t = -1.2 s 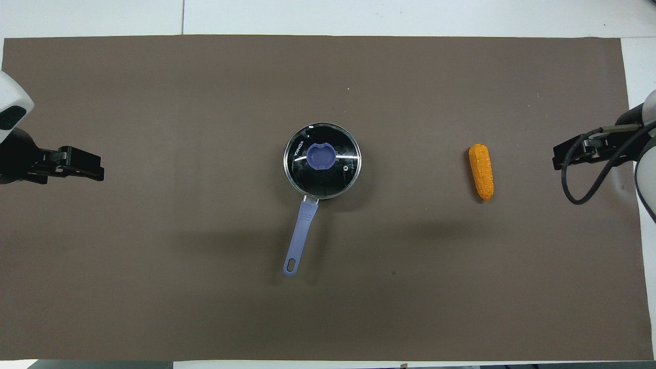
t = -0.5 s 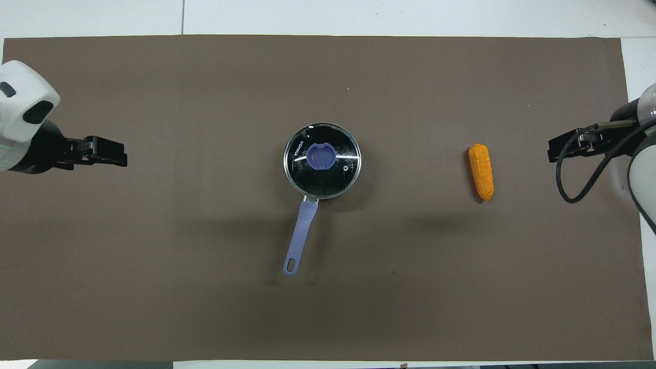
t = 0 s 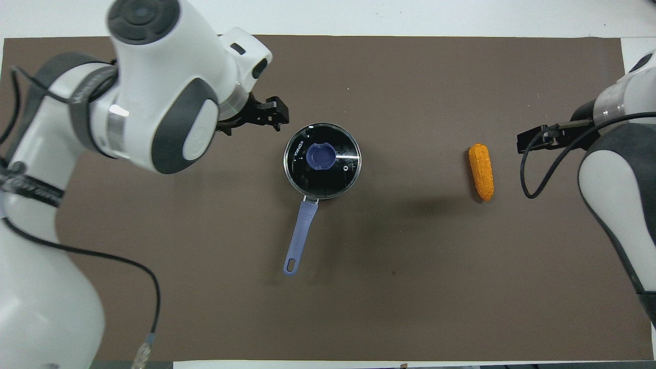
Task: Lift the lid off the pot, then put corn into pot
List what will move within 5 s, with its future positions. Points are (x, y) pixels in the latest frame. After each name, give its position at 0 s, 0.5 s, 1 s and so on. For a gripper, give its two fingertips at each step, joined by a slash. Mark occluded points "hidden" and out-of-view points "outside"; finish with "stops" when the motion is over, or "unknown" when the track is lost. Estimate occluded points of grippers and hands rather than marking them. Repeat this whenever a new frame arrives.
glass lid with blue knob: (322, 160) (322, 160) (322, 160) (322, 160) (322, 160) (321, 160) (321, 160) (313, 156) (287, 144) (186, 142) (111, 164)
orange corn cob: (481, 171) (481, 171) (481, 171) (480, 167) (477, 159) (478, 157) (479, 155) (476, 153) (473, 150) hidden hidden
robot's left gripper: (273, 123)/(228, 128) (321, 130)/(279, 133) (335, 141)/(293, 142) (339, 148)/(298, 148) (337, 151)/(297, 150) (338, 151)/(298, 151) (333, 152)/(305, 151) (333, 152)/(305, 152) (301, 131)/(270, 135) (144, 111)/(114, 116) (114, 156)/(87, 160)
robot's right gripper: (570, 144)/(522, 148) (508, 152)/(471, 156) (498, 160)/(463, 163) (485, 162)/(470, 164) (480, 150)/(465, 153) (483, 143)/(467, 146) (482, 144)/(466, 146) (479, 142)/(463, 145) (474, 139)/(458, 142) (375, 145)/(357, 146) (319, 160)/(302, 160)

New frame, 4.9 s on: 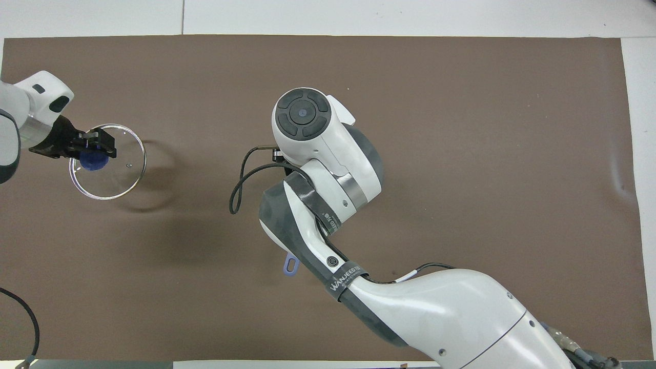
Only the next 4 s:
glass lid with blue knob: (108, 162) (128, 173) stops
robot's left gripper: (109, 151)/(82, 155) (130, 164)/(104, 167) (135, 167)/(109, 169) (134, 168)/(108, 168) (135, 167)/(103, 167) (108, 141)/(67, 141) (71, 145)/(19, 145) (98, 179)/(46, 179) (87, 175)/(32, 175)
robot's right gripper: (317, 162)/(301, 162) (327, 158)/(312, 157) (334, 152)/(313, 151) (376, 140)/(335, 137) (504, 121)/(454, 120) (583, 143)/(525, 142) (605, 157)/(550, 159) (614, 167)/(560, 170) (612, 170)/(558, 173)

